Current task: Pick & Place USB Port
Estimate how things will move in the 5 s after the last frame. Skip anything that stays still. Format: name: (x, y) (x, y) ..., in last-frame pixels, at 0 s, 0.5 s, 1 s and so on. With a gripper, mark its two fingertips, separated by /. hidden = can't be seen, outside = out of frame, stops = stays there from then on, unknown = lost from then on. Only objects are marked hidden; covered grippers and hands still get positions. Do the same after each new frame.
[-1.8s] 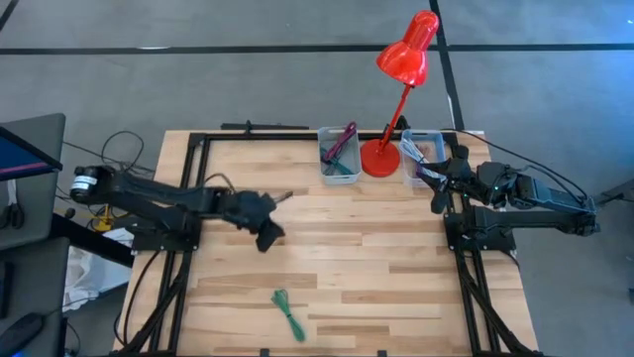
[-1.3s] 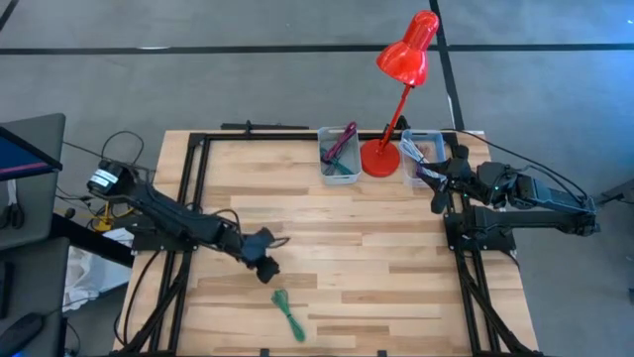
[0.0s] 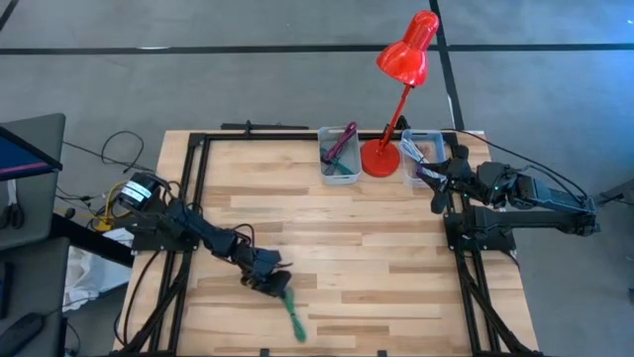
green USB cable: (293, 313) (296, 311) (297, 313) (298, 320) (299, 323) stops
robot's left gripper: (276, 294)/(284, 296) (287, 280)/(294, 281) (288, 277)/(296, 278) (284, 300)/(291, 303) (288, 295)/(293, 296) (297, 285)/(297, 285) (296, 281)/(296, 281) (297, 289)/(298, 289) (300, 311)/(300, 311) (291, 324)/(293, 324) (294, 313)/(302, 315)

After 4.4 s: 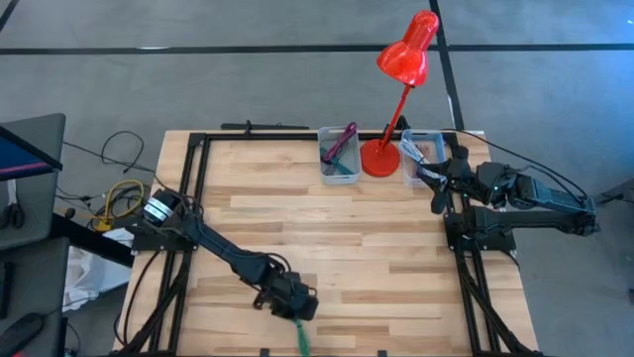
green USB cable: (299, 325) (299, 325) (299, 326) (302, 312) (308, 276) (334, 223) (344, 185) (347, 178) (348, 177) (348, 174) (361, 167)
robot's left gripper: (295, 320)/(296, 320) (295, 315)/(302, 316) (293, 312)/(302, 314) (297, 308)/(297, 308) (312, 273)/(313, 273) (338, 216)/(338, 216) (349, 176)/(349, 176) (352, 172)/(352, 173) (352, 172)/(352, 173) (350, 174)/(350, 175) (347, 168)/(348, 171)
robot's right gripper: (416, 173)/(420, 166) (416, 175)/(419, 168) (416, 175)/(419, 168) (416, 175)/(419, 168) (416, 175)/(419, 168) (413, 180)/(416, 172) (386, 188)/(387, 179) (356, 191)/(357, 182) (345, 194)/(345, 183) (345, 185)/(345, 184) (355, 174)/(355, 173)

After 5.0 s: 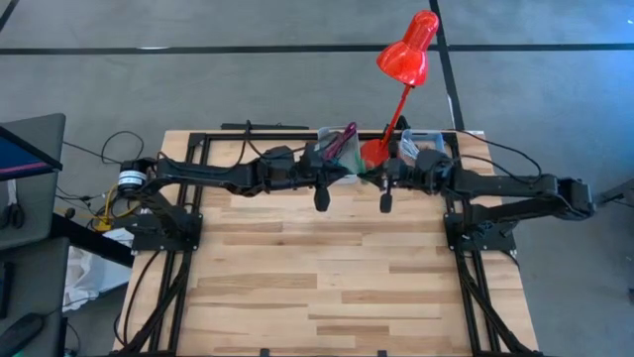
green USB cable: (361, 167) (391, 148) (412, 141) (428, 137) (426, 143) (423, 148) (420, 153) (418, 156) stops
robot's left gripper: (347, 168)/(348, 171) (319, 163)/(320, 165) (290, 170)/(290, 171) (283, 173)/(284, 174) (283, 174)/(284, 175) (283, 174)/(284, 175) (283, 174)/(284, 175) (275, 184)/(275, 185) (257, 199)/(257, 201) (249, 209)/(250, 210) (250, 211)/(251, 212)
robot's right gripper: (355, 174)/(355, 173) (386, 154)/(386, 153) (418, 142)/(418, 142) (424, 145)/(425, 145) (422, 154)/(423, 153) (422, 156)/(423, 156) (416, 159)/(421, 155) (396, 165)/(401, 158) (398, 192)/(399, 184) (404, 205)/(404, 196) (404, 207)/(405, 198)

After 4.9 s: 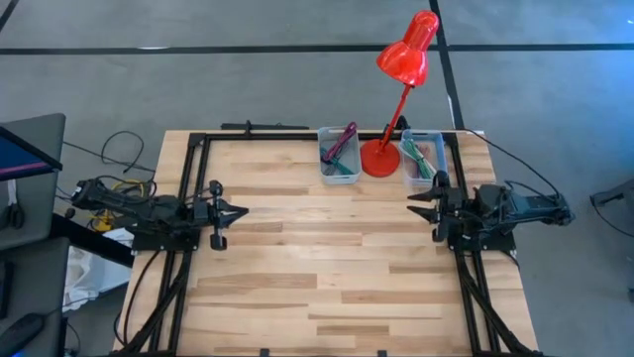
robot's right gripper: (406, 206)/(407, 198) (400, 212)/(401, 204) stops

